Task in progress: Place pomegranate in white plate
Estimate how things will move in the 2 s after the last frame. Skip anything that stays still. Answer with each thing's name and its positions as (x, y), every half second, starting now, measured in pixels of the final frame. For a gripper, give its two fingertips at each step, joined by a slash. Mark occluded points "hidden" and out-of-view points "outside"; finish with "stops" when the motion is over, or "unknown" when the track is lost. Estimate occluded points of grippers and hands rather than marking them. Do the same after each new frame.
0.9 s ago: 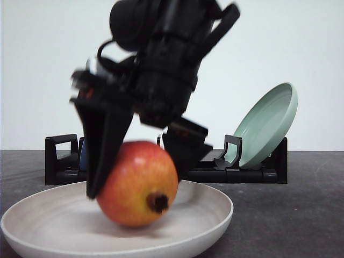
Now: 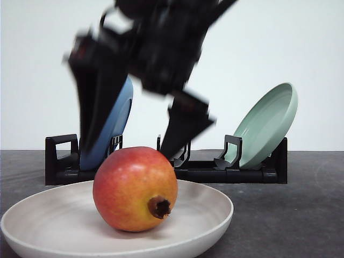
robot's right gripper: (80, 161)/(140, 175) outside outside outside outside

